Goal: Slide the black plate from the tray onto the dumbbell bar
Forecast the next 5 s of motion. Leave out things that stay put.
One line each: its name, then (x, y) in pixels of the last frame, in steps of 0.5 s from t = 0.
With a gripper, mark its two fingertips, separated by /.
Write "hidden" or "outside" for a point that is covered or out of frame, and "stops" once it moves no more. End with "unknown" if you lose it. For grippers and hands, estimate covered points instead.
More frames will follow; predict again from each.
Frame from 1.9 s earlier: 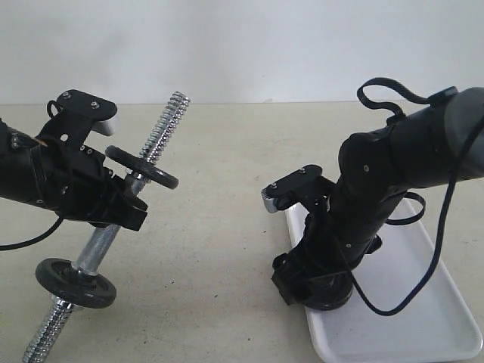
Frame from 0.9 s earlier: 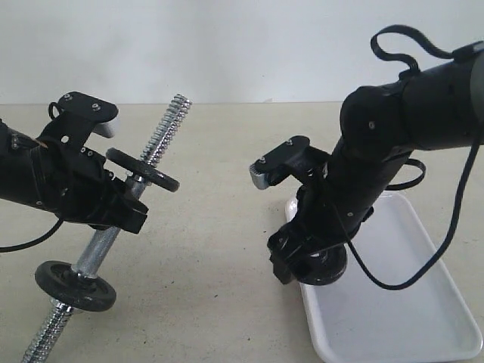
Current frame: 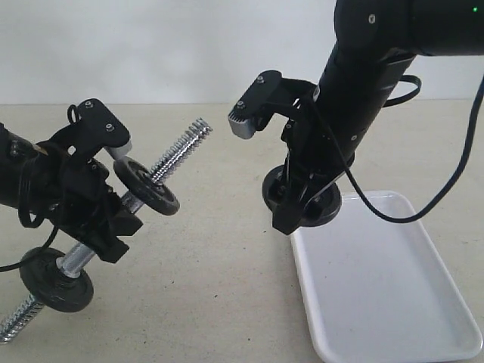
black weight plate: (302, 196) (281, 163) (264, 148) (248, 133) (240, 133) (234, 137) (228, 141) (234, 149) (234, 153) (227, 151) (226, 148)
chrome dumbbell bar with plates: (103, 232) (91, 237) (90, 238) (90, 239) (91, 238) (93, 237) (95, 235) (101, 236) (106, 236) (106, 236) (111, 237)
robot's left gripper: (132, 211)/(142, 225) (121, 218)/(128, 235) (121, 221)/(127, 238) (121, 221)/(126, 239) (121, 221)/(126, 239) (123, 220)/(127, 238) (127, 217)/(132, 235) (139, 220)/(144, 238) (139, 220)/(144, 238) (141, 218)/(146, 237) (146, 218)/(152, 235)
robot's right gripper: (279, 227)/(304, 175) (261, 194)/(288, 144) (252, 170)/(274, 134) (224, 154)/(238, 116) (225, 155)/(238, 116) (222, 154)/(230, 110) (215, 167)/(221, 126) (202, 162)/(210, 121) (224, 181)/(227, 138) (210, 176)/(219, 139) (206, 167)/(216, 131)

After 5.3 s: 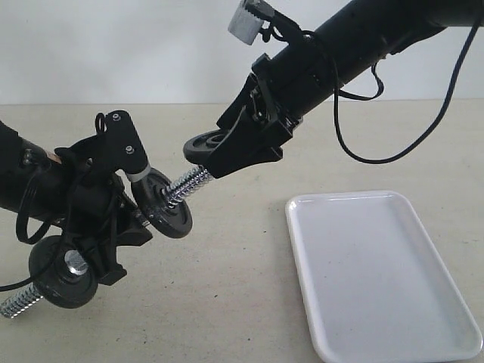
black weight plate: (225, 146) (225, 145) (229, 147) (228, 144) (228, 141) (230, 144) (233, 150) (233, 155) (231, 153) (226, 147) (230, 150)
robot's right gripper: (206, 167)/(217, 131) (207, 168)/(219, 132) (211, 169)/(225, 133) (209, 167)/(223, 131) (211, 165)/(225, 128) (214, 171)/(226, 132) (218, 177)/(225, 136) (219, 181)/(224, 140) (219, 182)/(221, 138) (211, 172)/(215, 129) (215, 175)/(220, 132)

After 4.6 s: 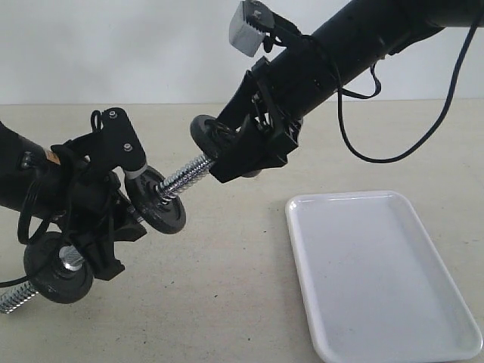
black weight plate: (225, 147) (231, 151) (226, 148) (221, 145) (213, 151) (188, 187) (184, 195) (176, 198) (178, 183) (181, 169) (181, 167)
chrome dumbbell bar with plates: (107, 234) (107, 239) (116, 235) (123, 231) (123, 233) (111, 254) (110, 261) (114, 254) (121, 240) (129, 226) (130, 224)
robot's left gripper: (139, 216)/(146, 233) (138, 220)/(145, 237) (138, 221)/(145, 238) (155, 210)/(163, 227) (155, 209)/(163, 225) (145, 238)/(153, 255) (144, 242)/(152, 258) (147, 233)/(156, 248) (148, 225)/(160, 237) (155, 198)/(168, 211) (155, 200)/(167, 213)
robot's right gripper: (211, 172)/(215, 129) (217, 177)/(223, 135) (217, 177)/(223, 136) (204, 169)/(212, 129) (196, 168)/(206, 128) (166, 215)/(179, 178) (165, 217)/(178, 182) (151, 205)/(179, 175) (151, 175)/(181, 150) (160, 151)/(193, 125) (163, 158)/(194, 130)

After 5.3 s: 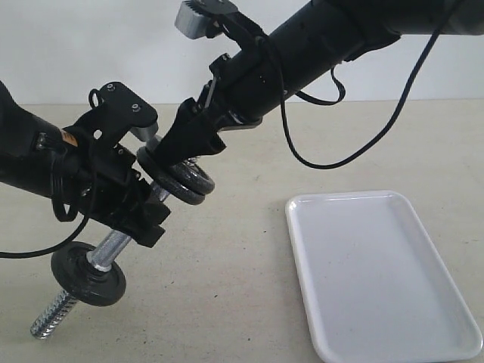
black weight plate: (181, 168) (165, 164) (167, 186) (167, 193) (178, 198) (193, 198) (206, 199) (212, 200) stops
chrome dumbbell bar with plates: (130, 225) (125, 233) (123, 256) (131, 260) (153, 256) (175, 250) (191, 252) (197, 253) stops
robot's left gripper: (155, 200)/(167, 213) (153, 201)/(168, 211) (149, 220)/(165, 229) (147, 222)/(165, 227) (158, 233)/(175, 233) (170, 151)/(173, 150) (158, 147)/(160, 147) (127, 210)/(129, 212) (120, 226)/(122, 228) (125, 243)/(128, 244) (136, 221)/(139, 222)
robot's right gripper: (162, 156)/(195, 130) (161, 149)/(202, 120) (163, 142)/(208, 110) (204, 146)/(206, 145) (261, 197)/(262, 196) (298, 255)/(299, 254) (299, 259)/(300, 258) (310, 233)/(311, 232) (324, 268)/(326, 267) (322, 265)/(323, 264) (319, 200)/(321, 199)

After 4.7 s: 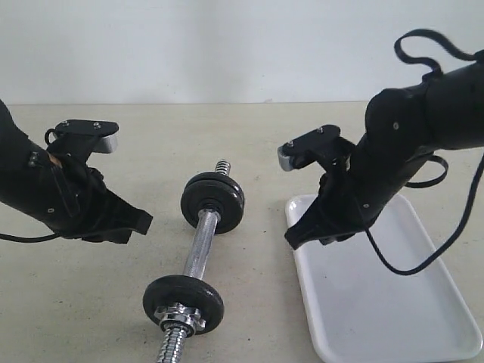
robot's left gripper: (129, 240)/(132, 240) (134, 182)/(137, 183) (62, 136)/(66, 137) outside outside outside outside outside outside outside outside
robot's right gripper: (320, 244)/(321, 243) (323, 175)/(325, 174) (350, 154)/(352, 153) (384, 115)/(386, 114) outside outside outside outside outside outside outside

